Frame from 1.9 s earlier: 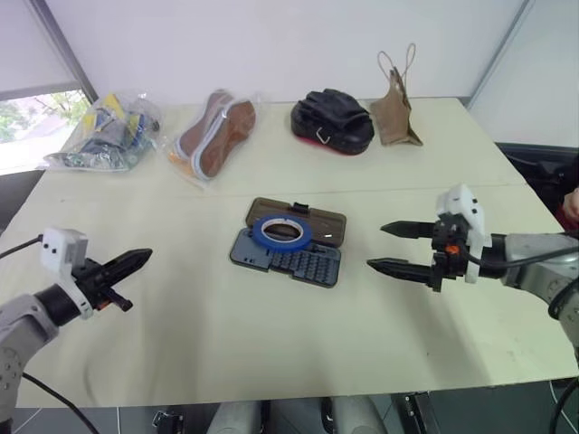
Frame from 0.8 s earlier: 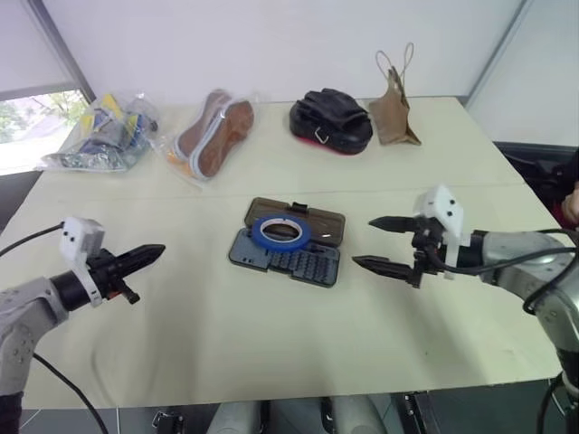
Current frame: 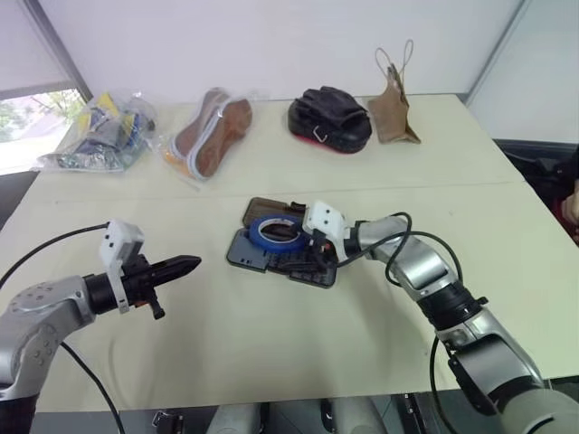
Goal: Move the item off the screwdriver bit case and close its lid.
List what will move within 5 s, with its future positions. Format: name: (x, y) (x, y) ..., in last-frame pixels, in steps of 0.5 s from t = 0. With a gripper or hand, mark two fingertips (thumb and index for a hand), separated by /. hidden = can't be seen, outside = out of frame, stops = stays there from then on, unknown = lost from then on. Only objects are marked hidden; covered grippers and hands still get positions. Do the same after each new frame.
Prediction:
blue tape roll: (279, 232) (276, 226) (298, 190) (431, 182) (455, 194) (451, 212) (451, 212) hidden (451, 212) (440, 209) (440, 209)
screwdriver bit case: (288, 243) (288, 243) (288, 243) (288, 243) (288, 243) (288, 243) (288, 243) (288, 243) (288, 243) (280, 242) (279, 262)
left gripper: (202, 259)/(200, 261) (198, 259)/(196, 261) (204, 252)/(202, 255) (230, 252)/(228, 254) (234, 250)/(233, 253) (233, 249)/(232, 251) (232, 235)/(230, 237) (249, 243)/(248, 246) (254, 247)/(252, 250) (254, 250)/(253, 252) (236, 234)/(234, 237)
right gripper: (261, 230)/(274, 266) (266, 224)/(276, 244) (302, 189)/(305, 196) (429, 186)/(427, 195) (456, 182)/(443, 202) (459, 178)/(433, 211) (397, 165)/(369, 188) (359, 189)/(336, 211) (331, 200)/(312, 222) (318, 212)/(312, 219) (318, 226)/(316, 230)

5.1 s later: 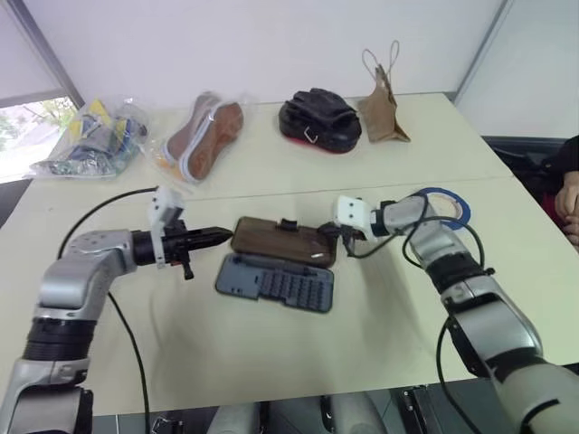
screwdriver bit case: (279, 265) (277, 283) (278, 287) (280, 287) (284, 287) (281, 287) (280, 283) (280, 275) (277, 272) (277, 270) (284, 272)
left gripper: (233, 232)/(232, 235) (229, 241)/(227, 244) (230, 262)/(228, 265) (234, 295)/(232, 298) (236, 314)/(234, 317) (237, 315)/(235, 318) (242, 303)/(240, 305) (250, 283)/(248, 285) (233, 247)/(232, 250) (233, 236)/(232, 239) (241, 234)/(240, 237)
right gripper: (318, 228)/(317, 231) (313, 239)/(312, 242) (312, 226)/(309, 242) (317, 203)/(311, 241) (319, 212)/(315, 244) (306, 239)/(305, 245) (306, 235)/(305, 239) (307, 225)/(307, 229) (305, 222)/(305, 227) (305, 214)/(302, 233) (318, 139)/(303, 173)
human hand: (559, 207)/(568, 219) (556, 206)/(565, 218) (559, 206)/(568, 217) (563, 204)/(574, 214) (571, 208)/(577, 215) (562, 210)/(573, 199) (564, 213)/(571, 200) (565, 212)/(573, 196) (569, 209)/(576, 207) (573, 206)/(577, 213) (570, 208)/(577, 212)

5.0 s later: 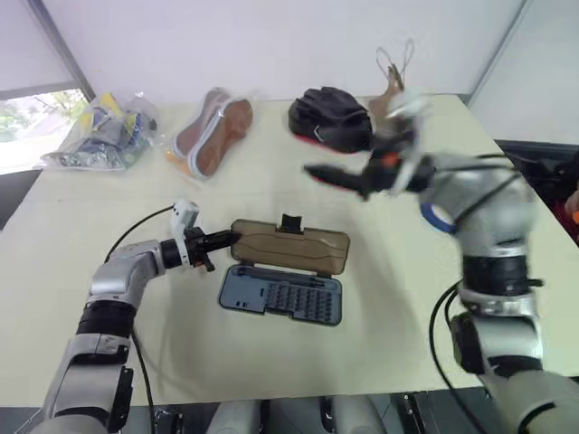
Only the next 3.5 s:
blue tape roll: (450, 212) (446, 211) (450, 211) (450, 211) (450, 211) (450, 211) (447, 211) (437, 211)
screwdriver bit case: (284, 272) (280, 295) (282, 293) (282, 293) (282, 293) (280, 295) (277, 299) (273, 301)
left gripper: (242, 234)/(241, 237) (246, 284)/(244, 287) (242, 184)/(241, 188) (288, 234)/(287, 237) (298, 254)/(297, 257) (288, 268)/(285, 270) (282, 272)/(279, 274) (275, 274)/(272, 277)
right gripper: (318, 134)/(303, 168) (339, 133)/(323, 156) (280, 239)/(275, 257) (282, 289)/(280, 297) (272, 314)/(271, 320) (273, 320)/(272, 324) (271, 323)/(271, 327) (267, 325)/(267, 330)
human hand: (570, 208)/(577, 212) (571, 201)/(577, 207) (568, 211)/(576, 215) (569, 213)/(576, 219) (568, 214)/(576, 221) (567, 214)/(576, 221) (564, 212)/(571, 224) (553, 207)/(563, 203)

